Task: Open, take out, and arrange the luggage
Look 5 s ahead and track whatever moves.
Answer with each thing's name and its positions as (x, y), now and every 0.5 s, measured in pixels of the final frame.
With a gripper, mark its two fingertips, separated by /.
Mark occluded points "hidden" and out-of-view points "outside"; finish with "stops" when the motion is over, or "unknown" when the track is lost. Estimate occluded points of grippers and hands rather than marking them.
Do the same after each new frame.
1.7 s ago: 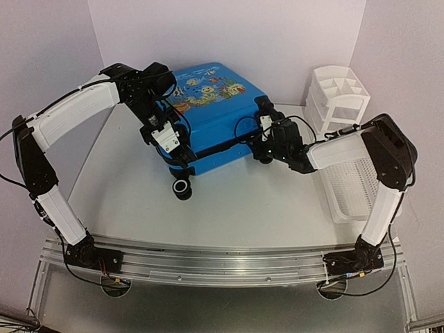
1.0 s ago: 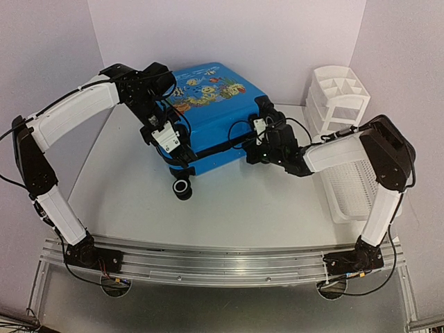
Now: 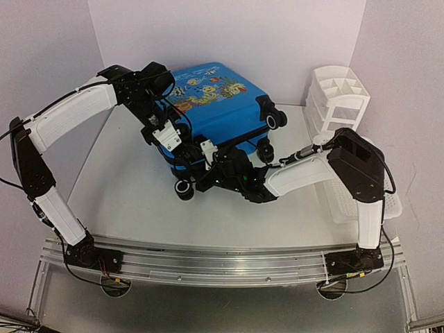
blue cartoon suitcase: (205, 120) (205, 120) (205, 120) (205, 120) (206, 120) (206, 120) (200, 121) (176, 121) (172, 120) (171, 120) (178, 124)
left gripper: (189, 166)/(200, 157) (174, 134)/(182, 127) (160, 102)/(164, 97) (145, 69)/(145, 67) (141, 84)/(142, 81) (139, 103)/(140, 99) (146, 108)/(146, 99) (158, 115)/(159, 102) (122, 91)/(124, 87) (116, 101)/(118, 97) (115, 110)/(118, 107)
right gripper: (190, 169)/(191, 165) (213, 158)/(214, 155) (235, 148)/(237, 144) (258, 138)/(259, 134) (259, 133)/(261, 129) (259, 128)/(261, 124) (254, 124)/(255, 120) (230, 123)/(231, 119) (220, 133)/(221, 129) (219, 133)/(220, 129) (234, 133)/(235, 122)

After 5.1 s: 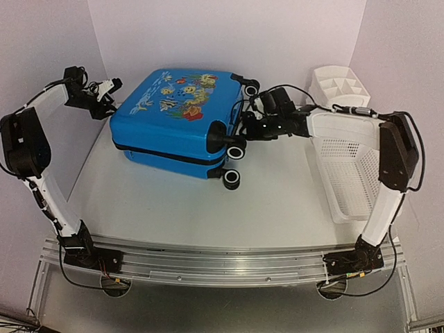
left gripper: (116, 112)/(118, 109) (124, 115)/(126, 113) (177, 116)/(176, 106) (231, 118)/(227, 98) (246, 127)/(246, 111) (252, 139)/(258, 130) (252, 140)/(258, 131) (251, 144)/(258, 134) (255, 141)/(260, 133) stops
right gripper: (239, 133)/(241, 119) (262, 173)/(262, 171) (263, 171)/(263, 168) (265, 169)/(264, 166) (259, 161)/(258, 157) (250, 151)/(249, 148) (250, 142)/(249, 138) (250, 142)/(249, 138) (250, 142)/(249, 138) (264, 151)/(261, 141) (257, 153)/(257, 151)

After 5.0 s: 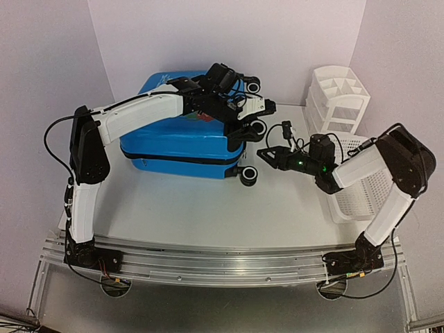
right gripper: (257, 153)/(257, 151) (243, 153)/(243, 151) (241, 153)/(241, 150) (240, 156)/(240, 153) (239, 161)/(240, 158) (237, 169)/(238, 166) (235, 176)/(236, 167) (247, 170)/(247, 155) (241, 158)/(242, 149) (238, 154)/(239, 150) (235, 161)/(236, 158)

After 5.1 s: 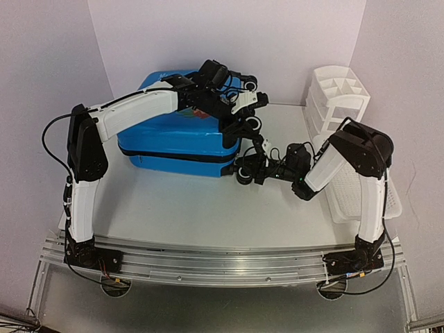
blue cartoon suitcase: (185, 124) (184, 124) (184, 123) (183, 122) (178, 123) (171, 125) (170, 139) (170, 142) (170, 142) (169, 143) (161, 145)
left gripper: (250, 136)/(257, 127) (248, 135)/(254, 126) (247, 133)/(254, 124) (246, 134)/(252, 125) (227, 142)/(234, 132) (198, 153)/(206, 143) (148, 191)/(157, 181) (122, 183)/(130, 175) (103, 165)/(107, 159) (89, 148)/(91, 143) (101, 130)/(104, 126)
right gripper: (234, 163)/(235, 160) (219, 167)/(220, 163) (205, 165)/(207, 161) (197, 170)/(200, 163) (221, 160)/(227, 150) (259, 144)/(269, 131) (256, 108)/(259, 103) (250, 106)/(250, 103) (242, 114)/(242, 109) (234, 122)/(235, 117) (227, 144)/(228, 135)

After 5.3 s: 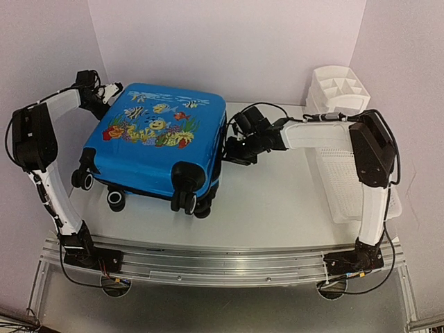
blue cartoon suitcase: (155, 146) (157, 148) (157, 148) (157, 148) (157, 148) (157, 147) (154, 142) (142, 126) (134, 121) (127, 116) (124, 115)
left gripper: (110, 119)/(112, 114) (124, 92)/(127, 88) (137, 159)/(155, 123) (155, 192)/(168, 171) (170, 207)/(180, 194) (178, 200)/(186, 187) (168, 162)/(173, 150) (122, 64)/(120, 50) (89, 62)/(85, 50) (56, 61)/(51, 50) (47, 74)/(41, 62)
right gripper: (222, 158)/(224, 147) (223, 158)/(225, 153) (218, 138)/(220, 133) (218, 142)/(219, 137) (216, 146)/(218, 140) (216, 146)/(218, 141) (216, 144)/(218, 138) (213, 138)/(215, 133) (209, 131)/(211, 126) (204, 124)/(206, 119) (202, 124)/(204, 119)

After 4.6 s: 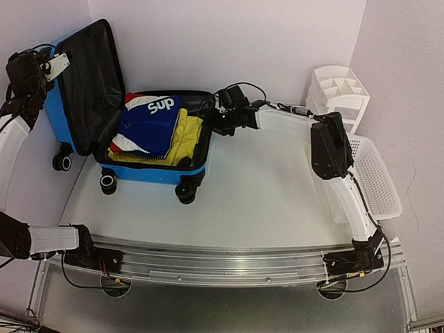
blue cartoon suitcase: (126, 115) (123, 115) (121, 114) stops
white perforated basket: (356, 178) (356, 178) (356, 178) (356, 178) (356, 178) (353, 179) (328, 171) (290, 155) (278, 151) (265, 152) (265, 152)
left gripper: (54, 61)/(49, 50) (46, 76)/(40, 64) (37, 91)/(32, 79) (41, 105)/(37, 95) (94, 110)/(98, 104) (124, 130)/(127, 128) (124, 132)/(126, 129) (125, 133)/(127, 130) (125, 132)/(127, 130) (127, 130)/(130, 127) (125, 118)/(126, 113)
right gripper: (204, 123)/(206, 119) (202, 124)/(204, 119) (201, 125)/(203, 120) (207, 122)/(209, 117) (262, 118)/(268, 115) (309, 167)/(330, 166) (287, 163)/(294, 163) (246, 148)/(254, 147) (236, 143)/(244, 143) (220, 131)/(234, 135) (196, 86)/(214, 93)

